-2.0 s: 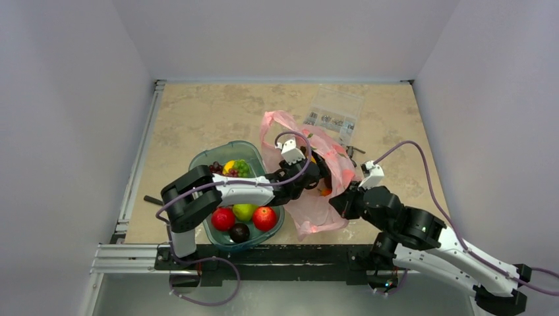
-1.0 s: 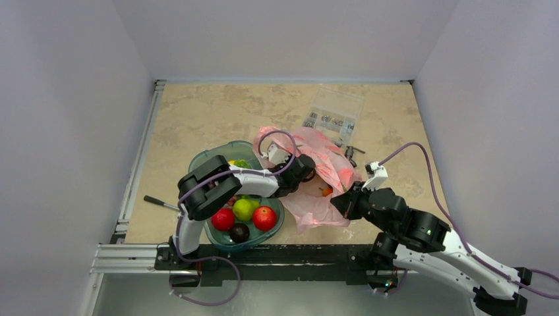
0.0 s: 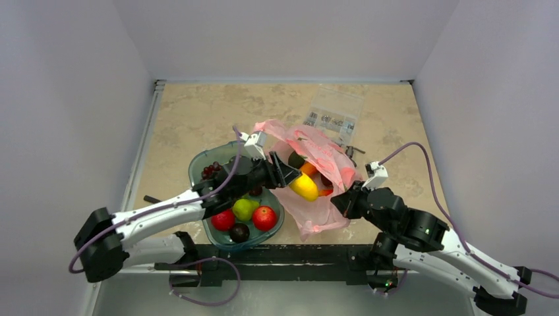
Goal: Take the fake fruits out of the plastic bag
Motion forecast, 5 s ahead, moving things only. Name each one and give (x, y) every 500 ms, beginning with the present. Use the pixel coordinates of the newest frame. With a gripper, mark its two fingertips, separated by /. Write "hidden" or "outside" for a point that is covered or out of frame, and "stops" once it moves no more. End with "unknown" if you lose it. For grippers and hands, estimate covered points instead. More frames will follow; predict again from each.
yellow mango: (303, 186) (262, 204) (246, 199) (255, 192) stops
orange-red mango: (309, 169) (309, 169) (309, 169) (309, 169) (309, 169) hidden hidden hidden (306, 172) (275, 182) (244, 193)
robot's left gripper: (291, 172)/(299, 172) (251, 188)/(261, 190) (228, 183)/(249, 181) (250, 172)/(270, 173) (294, 169)/(311, 178) (307, 163)/(323, 171) (304, 167)/(317, 174) (302, 170)/(312, 175) (304, 176)/(313, 182) (280, 190)/(288, 197) (230, 195)/(244, 202)

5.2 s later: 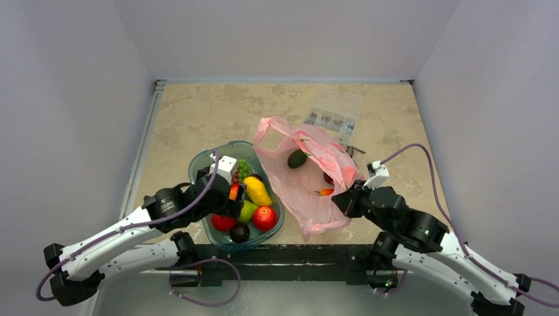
dark green avocado: (298, 158) (298, 158) hidden hidden hidden hidden hidden (283, 183) (257, 197) (253, 202) (254, 202)
dark red apple: (331, 176) (331, 176) (331, 176) (332, 175) (334, 176) (335, 177) (335, 177) (335, 177) (335, 177) hidden (307, 181)
small red-orange pear: (328, 192) (328, 192) (328, 192) (328, 192) (328, 192) (328, 191) (328, 191) (328, 191) (326, 191) (315, 196) (313, 201)
robot's left gripper: (218, 194)/(242, 204) (247, 184)/(266, 192) (290, 169)/(305, 178) (296, 153)/(313, 164) (297, 152)/(311, 163) (300, 149)/(308, 155) (297, 163)/(305, 169) (273, 185)/(280, 192) (238, 198)/(249, 205) (231, 194)/(249, 203) (269, 183)/(283, 193)
robot's right gripper: (333, 197)/(333, 197) (332, 197)/(332, 197) (332, 197)/(332, 197) (332, 197)/(332, 197) (332, 197)/(332, 197) (332, 197)/(332, 197) (332, 197)/(332, 197) (333, 195)/(333, 195) (331, 196)/(331, 196) (308, 197)/(308, 197) (319, 209)/(319, 209)

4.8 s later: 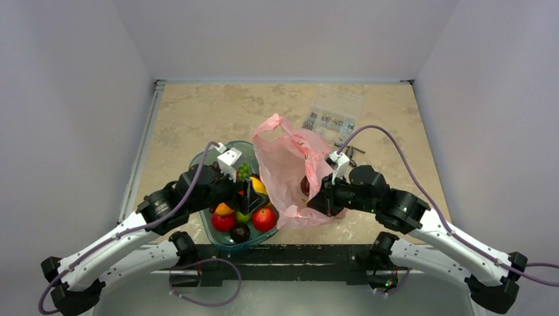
pink plastic bag: (297, 173) (312, 183) (310, 183) (311, 180) stops
dark red apple: (309, 185) (305, 178) (310, 179) (314, 177) (318, 173) (318, 176) (292, 178) (246, 177) hidden hidden (205, 173)
small red-orange pear: (307, 202) (320, 201) (321, 199) (325, 196) stops
robot's left gripper: (250, 187)/(265, 198) (299, 176)/(311, 185) (300, 178)/(314, 186) (297, 174)/(315, 182) (306, 164)/(326, 171) (311, 168)/(324, 173) (302, 166)/(315, 173) (239, 171)/(254, 176) (214, 163)/(242, 165) (251, 162)/(273, 167) (310, 180)/(318, 183)
robot's right gripper: (308, 203)/(308, 203) (330, 213)/(330, 213) (330, 207)/(330, 207) (331, 204)/(331, 204) stops

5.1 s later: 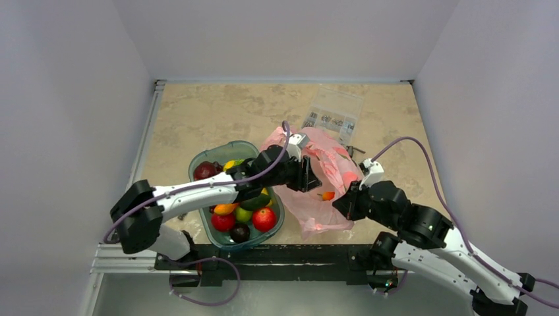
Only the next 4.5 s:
pink plastic bag: (313, 178) (315, 182) (324, 190) (326, 192) (323, 188) (318, 181) (315, 180) stops
small red-orange pear: (328, 196) (331, 198) hidden hidden hidden (302, 186) (250, 172) (246, 182) stops
robot's left gripper: (315, 181)/(321, 183) (329, 188)/(337, 191) (335, 203)/(351, 213) (333, 209)/(347, 219) (325, 199)/(338, 209) (295, 182)/(310, 194) (235, 169)/(260, 176) (215, 164)/(244, 169) (185, 154)/(213, 158) (146, 151)/(172, 155)
robot's right gripper: (333, 203)/(333, 203) (335, 201)/(335, 201) (335, 201)/(335, 201) (335, 201)/(335, 201) (335, 201)/(335, 201) (335, 201)/(335, 201) (333, 201)/(333, 201) (328, 193)/(329, 193) (321, 167)/(346, 165) (372, 145)/(401, 145)

